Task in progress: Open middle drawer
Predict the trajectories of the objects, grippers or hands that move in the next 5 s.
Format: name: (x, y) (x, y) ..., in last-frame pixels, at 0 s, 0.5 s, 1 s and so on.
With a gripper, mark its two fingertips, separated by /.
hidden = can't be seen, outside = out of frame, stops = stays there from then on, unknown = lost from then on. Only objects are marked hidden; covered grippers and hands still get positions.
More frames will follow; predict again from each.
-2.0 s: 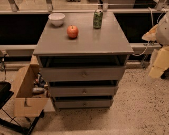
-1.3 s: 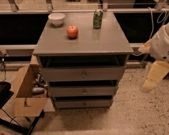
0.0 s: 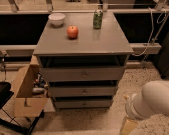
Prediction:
robot gripper: (124, 96)/(123, 134) (116, 94)/(114, 129) (113, 92)/(112, 126) (107, 88)/(106, 118) (101, 84)/(102, 111) (98, 82)/(98, 107) (96, 82)/(96, 104) (97, 83)/(98, 105) (98, 84)/(99, 106) (98, 84)/(98, 106) (98, 84)/(97, 105)

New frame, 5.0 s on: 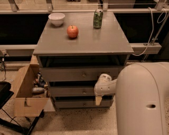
robot gripper: (98, 84)/(97, 105) (98, 85)/(98, 100) (98, 86)/(98, 95) (98, 87)/(98, 92) (98, 87)/(98, 92) (98, 88)/(98, 92) (98, 88)/(98, 92) (98, 87)/(98, 93) (98, 86)/(97, 99) (98, 85)/(97, 102) (98, 86)/(97, 101)

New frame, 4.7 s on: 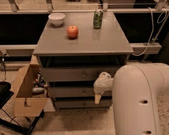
grey wooden drawer: (84, 83) (84, 83) (84, 83) (84, 84) (84, 85) (84, 86) (84, 87) stops
robot gripper: (98, 84)/(97, 103) (98, 86)/(98, 100) (99, 88)/(98, 96) (99, 90)/(99, 94) (100, 91)/(99, 95) (100, 91)/(99, 96) (100, 92)/(100, 98) (100, 92)/(100, 98) (100, 92)/(100, 98) (100, 91)/(99, 100) (100, 89)/(98, 107)

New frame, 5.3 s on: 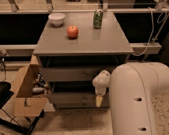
grey wooden drawer: (84, 87) (84, 90) (84, 93) (84, 95) (84, 96) (84, 97) (84, 100) stops
robot gripper: (100, 89)/(98, 107) (101, 97)/(100, 109) (101, 100)/(100, 112) (101, 102)/(99, 116) (101, 101)/(98, 120) (102, 105)/(99, 122) (103, 113)/(103, 119) (103, 114)/(103, 119) (103, 114)/(103, 119) (103, 111)/(101, 123) (103, 109)/(99, 127)

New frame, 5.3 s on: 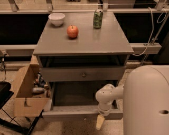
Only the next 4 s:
robot gripper: (103, 108)/(98, 129) (100, 108)/(96, 131) (98, 108)/(96, 131) (100, 110)/(99, 133) (103, 119)/(102, 134) (105, 129)/(105, 134) (105, 129)/(104, 134) (102, 112)/(100, 132) (103, 97)/(102, 125)

